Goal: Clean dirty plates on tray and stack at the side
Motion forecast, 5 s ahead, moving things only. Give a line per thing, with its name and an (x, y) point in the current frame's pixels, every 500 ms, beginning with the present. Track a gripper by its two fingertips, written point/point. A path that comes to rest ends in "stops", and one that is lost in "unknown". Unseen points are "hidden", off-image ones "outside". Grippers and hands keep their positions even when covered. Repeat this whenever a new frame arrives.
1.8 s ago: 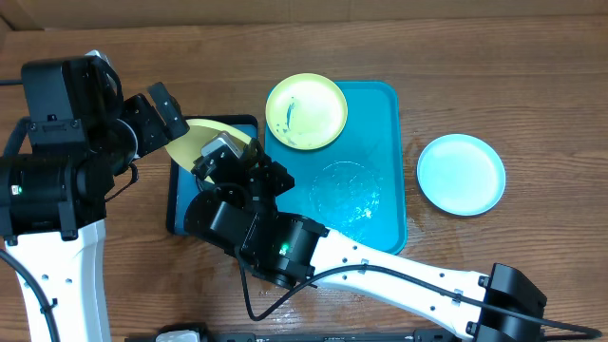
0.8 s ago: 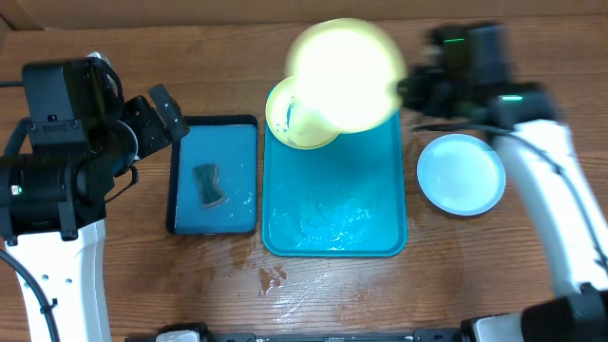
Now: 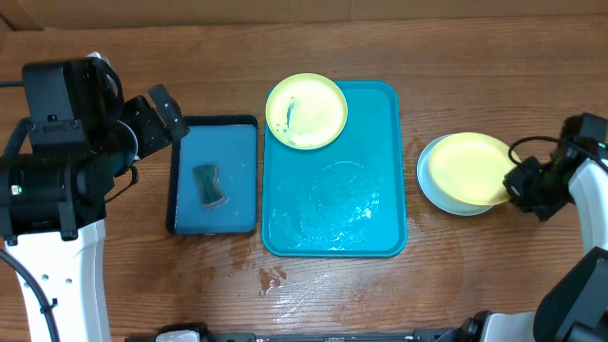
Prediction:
yellow plate: (306, 111) (306, 111) (306, 111) (306, 111) (309, 126) (324, 133) (334, 151) (330, 179) stops
robot's left gripper: (123, 137)/(176, 107) (123, 137)/(176, 107) (123, 137)/(176, 107) (123, 137)/(176, 107) (123, 137)/(176, 107) (123, 137)/(176, 107) (125, 150)/(178, 120) (169, 167)/(211, 152) (203, 196)/(218, 191) (214, 195)/(214, 195) (201, 181)/(215, 177)
robot's right gripper: (506, 194)/(510, 199) (464, 122)/(485, 130) (358, 61)/(386, 58) (341, 108)/(360, 105) (347, 118)/(347, 118) (371, 114)/(371, 114) (374, 179)/(374, 179) (375, 163)/(390, 164) (378, 157)/(400, 157) stops

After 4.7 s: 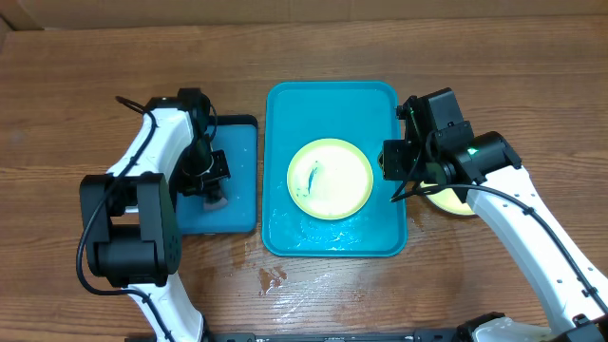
dark green sponge: (212, 188) (212, 187) (214, 190) (197, 149) (209, 134) (264, 154) (303, 174) (295, 191) (313, 177) (340, 187) (311, 184)
robot's left gripper: (213, 196)/(214, 195) (198, 176)/(215, 171) (213, 194)/(213, 194) (202, 155)/(202, 155) (192, 126)/(193, 126) (261, 131)/(262, 131) (316, 175)/(317, 175) (290, 190)/(290, 190) (318, 173)/(319, 173) (346, 183)/(346, 183) (297, 169)/(298, 169)
robot's right gripper: (380, 162)/(401, 161) (380, 162)/(401, 161) (394, 152)/(411, 155) (391, 164)/(403, 167) (364, 178)/(374, 177) (365, 181)/(365, 181) stops

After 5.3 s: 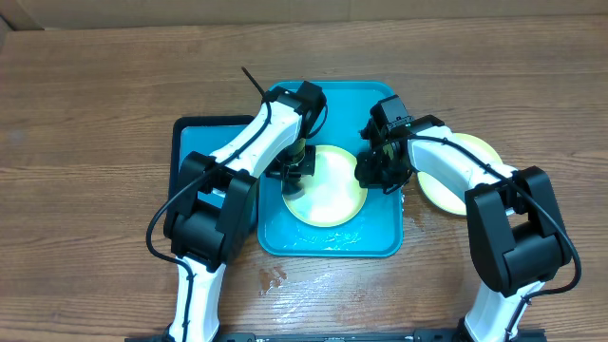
yellow plate: (324, 186) (324, 186) (325, 186) (321, 185) (318, 184) (318, 183) (320, 184) (310, 172) (293, 152) (276, 131) (212, 144)
dark green sponge: (294, 182) (321, 171) (338, 181) (317, 195) (297, 185) (315, 180) (303, 169) (269, 166) (246, 177) (223, 187) (223, 187)
robot's left gripper: (288, 182)/(288, 182) (327, 165)/(327, 165) (344, 181)/(344, 181) (323, 204)/(323, 204) (280, 179)/(280, 179) (322, 164)/(323, 164) (317, 183)/(317, 183) (216, 139)/(216, 138) (209, 178)/(221, 175) (153, 125)/(192, 109) (101, 136)/(165, 111)
robot's right gripper: (365, 184)/(365, 184) (364, 184)/(365, 184) (365, 184)/(365, 184) (364, 184)/(365, 184) (360, 185)/(360, 185) (361, 184)/(361, 184) (361, 185)/(361, 185) (361, 184)/(361, 184) (367, 189)/(367, 189) (316, 116)/(317, 116) (254, 125)/(254, 125)

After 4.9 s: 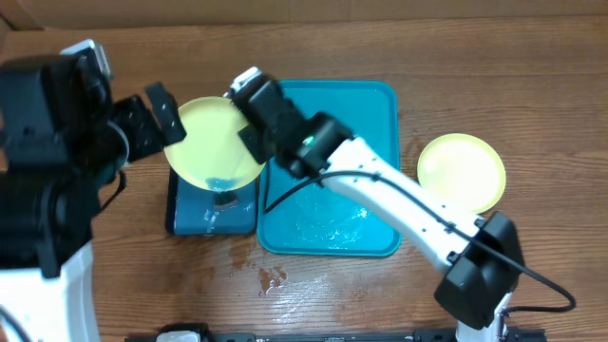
yellow plate: (215, 143) (205, 146) (208, 145) (208, 143) (210, 142) (243, 120) (370, 69) (462, 153) (462, 171) stops
robot's left gripper: (110, 129)/(171, 104) (98, 138)/(162, 112) stops
robot's right gripper: (260, 123)/(260, 123) (247, 131)/(247, 131) (249, 131)/(249, 131) (249, 131)/(249, 131) (249, 131)/(249, 131) (280, 111)/(280, 111) (448, 87)/(448, 87) (503, 185)/(503, 186) (487, 181)/(503, 195) (435, 114)/(463, 114) (373, 153)/(412, 128)

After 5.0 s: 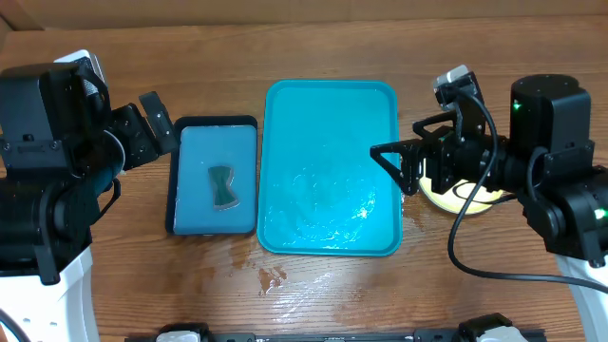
robot's left gripper: (101, 137)/(164, 111) (101, 137)/(164, 111) (101, 137)/(164, 111) (100, 137)/(164, 111) (100, 137)/(164, 111) (101, 137)/(164, 111) (103, 82)/(175, 72) (160, 166)/(218, 172) (171, 195)/(223, 198) (178, 200)/(228, 203) (178, 200)/(228, 203)
robot's right gripper: (373, 152)/(413, 127) (448, 124)/(513, 107) (442, 180)/(496, 167) (433, 195)/(485, 180) (427, 200)/(476, 187) stops

